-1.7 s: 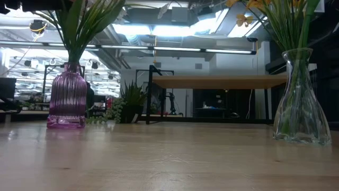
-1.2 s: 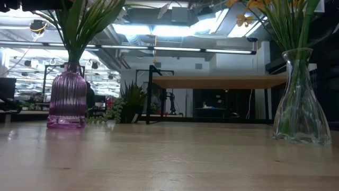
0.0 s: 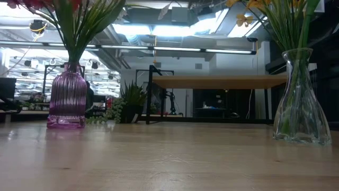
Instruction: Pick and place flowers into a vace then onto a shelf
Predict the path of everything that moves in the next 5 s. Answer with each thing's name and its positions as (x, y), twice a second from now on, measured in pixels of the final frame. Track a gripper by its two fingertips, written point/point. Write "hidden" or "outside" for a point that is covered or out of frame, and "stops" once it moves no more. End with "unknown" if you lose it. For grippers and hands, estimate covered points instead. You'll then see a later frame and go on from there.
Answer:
red tulip with green stem: (67, 15) (49, 72) (40, 95) stops
robot's left gripper: outside outside outside outside outside outside (122, 67)/(120, 49) (88, 88)/(87, 86) (32, 47)/(33, 45) (21, 65)/(29, 62) (30, 84)/(41, 83)

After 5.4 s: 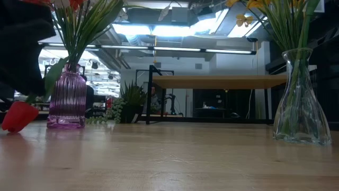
red tulip with green stem: (39, 95) (37, 95) (33, 91) (40, 36) (61, 11) (52, 9) (44, 8) (36, 6) stops
purple ribbed glass vase: (68, 98) (68, 98) (70, 98) (83, 98) stops
pink flower bouquet: (79, 27) (79, 27) (83, 27) (91, 24) stops
robot's left gripper: (32, 94)/(43, 95) (43, 105)/(53, 107) (43, 106)/(44, 106) (53, 56)/(53, 56) (76, 15)/(76, 15) (74, 21)/(74, 21) (23, 25)/(23, 25) outside outside outside outside
robot's right gripper: (299, 59)/(298, 60) (299, 59)/(298, 60) (299, 59)/(298, 59) (299, 59)/(298, 59) (299, 57)/(298, 57) (299, 55)/(298, 56) (299, 55)/(298, 56) (299, 55)/(298, 56) (299, 55)/(298, 55) (299, 51)/(298, 52) (300, 41)/(300, 42)

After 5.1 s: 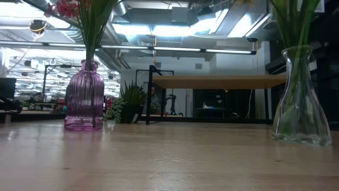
red tulip with green stem: (37, 7) (34, 20) (48, 15) (56, 12) (56, 13) (57, 12) (57, 12) (76, 10) (114, 3) hidden hidden
clear glass vase: (301, 100) (309, 99) stops
yellow flower bouquet: (294, 34) (303, 29) stops
robot's right gripper: (306, 32)/(305, 32) outside outside outside outside outside outside outside outside/(123, 6) stops

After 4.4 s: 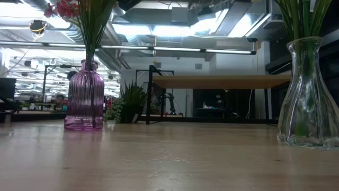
robot's right gripper: (120, 1)/(123, 7) (120, 1)/(123, 7) (121, 2)/(123, 7) outside outside outside outside outside outside outside outside

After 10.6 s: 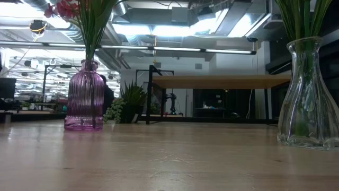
red tulip with green stem: hidden hidden hidden hidden hidden (67, 6) (77, 10) (57, 8) (39, 13) (22, 17) (9, 13)
robot's left gripper: outside outside outside outside outside outside outside outside (51, 19)/(51, 18) outside outside
robot's right gripper: outside outside outside outside outside outside (221, 17)/(221, 17) (223, 20)/(223, 20) (223, 18)/(223, 18) stops

